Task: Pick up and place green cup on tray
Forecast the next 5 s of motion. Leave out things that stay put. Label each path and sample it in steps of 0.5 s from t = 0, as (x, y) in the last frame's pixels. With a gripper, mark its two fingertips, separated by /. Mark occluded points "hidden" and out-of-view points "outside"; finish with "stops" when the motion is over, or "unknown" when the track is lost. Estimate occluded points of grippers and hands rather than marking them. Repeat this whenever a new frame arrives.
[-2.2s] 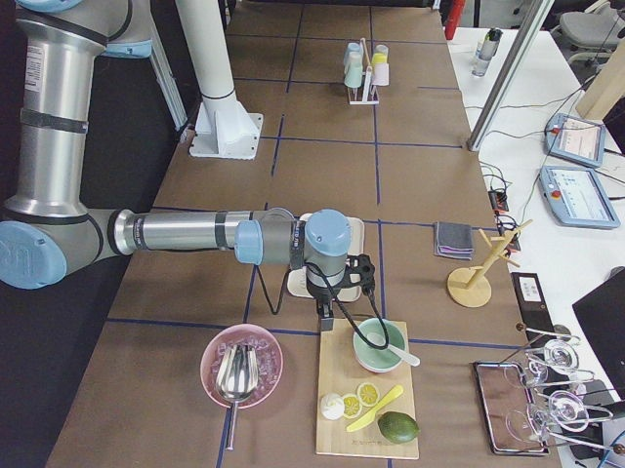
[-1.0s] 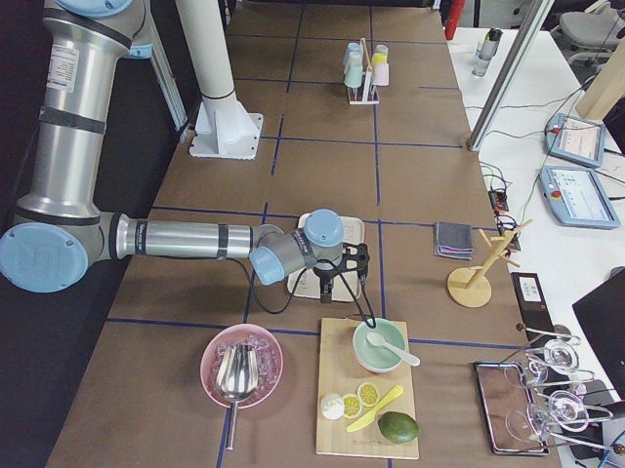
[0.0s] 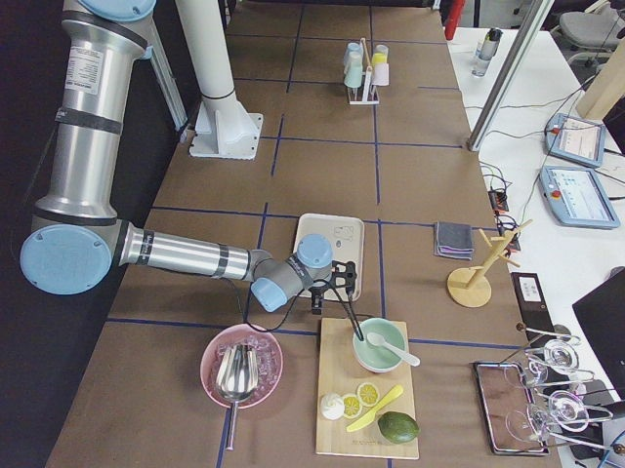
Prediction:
cream tray: (328, 256) (327, 253) (327, 250) (328, 239) (339, 200) (349, 162) (352, 139) (344, 139) (337, 139) stops
robot's right gripper: (320, 282)/(319, 308) (320, 285)/(319, 306) (320, 295)/(320, 296) (324, 284)/(324, 286) (340, 253)/(340, 254) (352, 197)/(352, 198) (347, 163)/(347, 164) (337, 162)/(337, 163) (333, 165)/(333, 166) (333, 164)/(333, 165) (343, 159)/(342, 175)

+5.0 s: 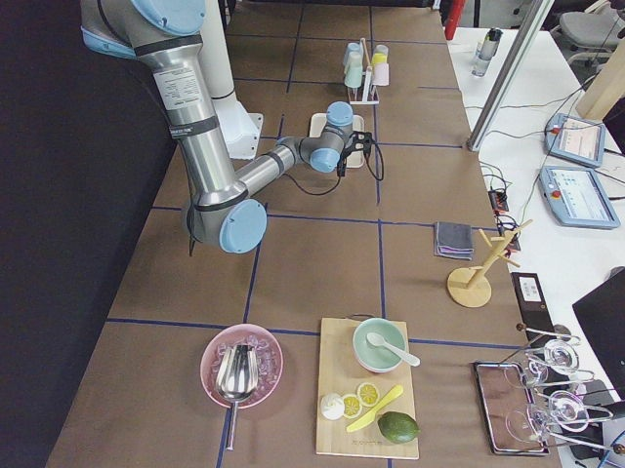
robot's left gripper: outside outside outside outside outside outside outside (395, 1)/(378, 12) (392, 14)/(371, 24) (381, 29)/(362, 33) (373, 41)/(359, 36)
robot's right gripper: (344, 159)/(342, 175) (352, 170)/(355, 190) (355, 210)/(364, 232) (332, 265)/(344, 294) (309, 290)/(315, 323) (311, 289)/(315, 323) (311, 287)/(315, 321) (310, 286)/(315, 319) (309, 288)/(313, 322) (307, 291)/(311, 325) (306, 294)/(309, 328)

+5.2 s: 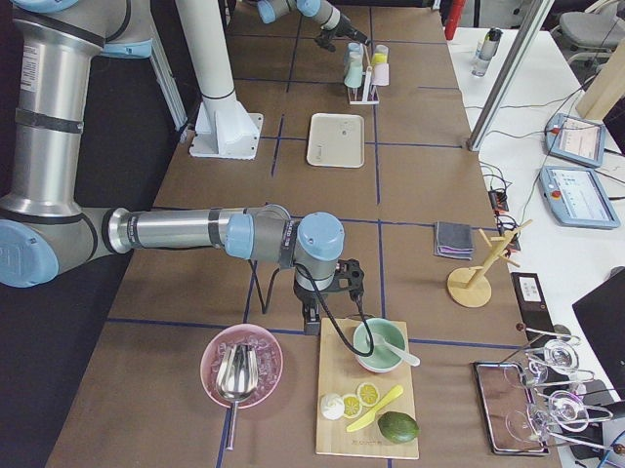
green cup: (353, 75) (353, 75) (353, 75) (353, 75) (353, 75) (353, 75) (355, 73) (356, 69) (356, 62) (356, 53) (353, 46)
robot's left gripper: (371, 44)/(358, 38) (367, 52)/(355, 44) (364, 60)/(352, 53) (363, 67)/(351, 60) (363, 74)/(351, 66) (364, 81)/(352, 73) (364, 83)/(353, 76) (365, 81)/(356, 76) (366, 75)/(358, 70) (367, 64)/(359, 60) (366, 50)/(357, 47)

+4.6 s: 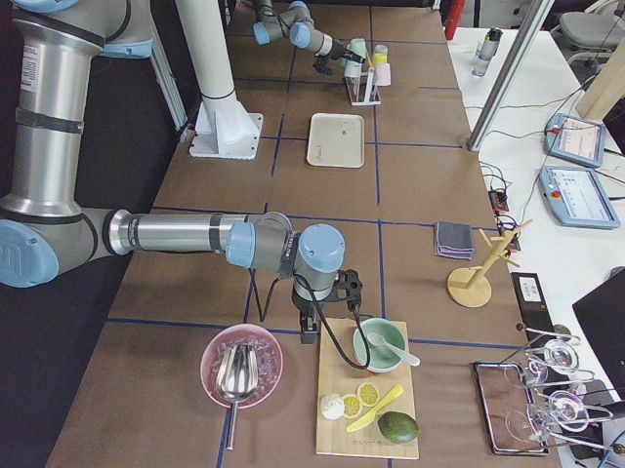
green cup: (356, 51) (352, 44) (348, 44) (348, 57) (347, 69) (347, 84) (348, 100) (350, 115) (350, 118) stops
robot's left gripper: (367, 61)/(358, 57) (365, 48)/(356, 47) (359, 49)/(347, 56) (355, 53)/(343, 65) (357, 67)/(347, 79) (356, 88)/(347, 96) (356, 103)/(347, 110) (359, 116)/(350, 124) (359, 119)/(350, 128) stops

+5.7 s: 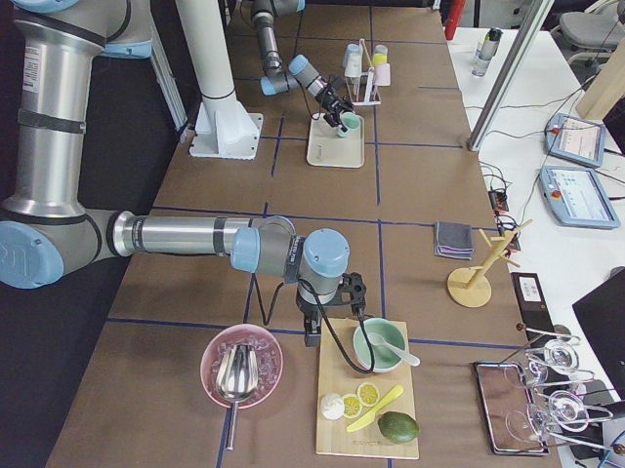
robot's left gripper: (357, 121)/(347, 131) (354, 123)/(344, 133) (353, 122)/(341, 134) (352, 115)/(337, 127) (355, 106)/(339, 116) (366, 88)/(348, 99) (376, 56)/(357, 69) (388, 30)/(369, 42) (391, 1)/(378, 11) outside/(362, 0) outside/(345, 1)

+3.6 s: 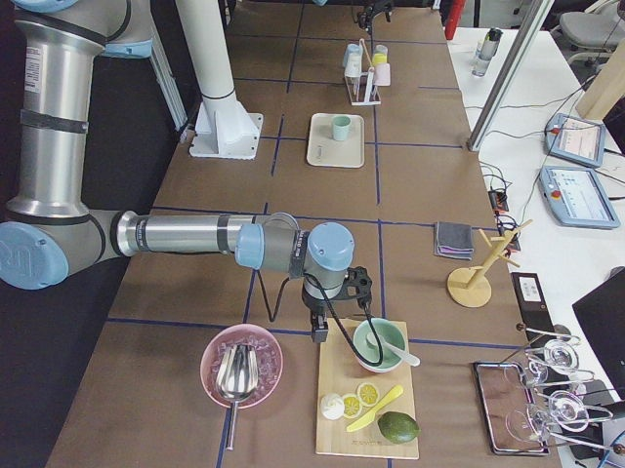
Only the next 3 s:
robot's left gripper: (390, 23)/(373, 35) outside/(377, 5) outside outside/(343, 1) stops

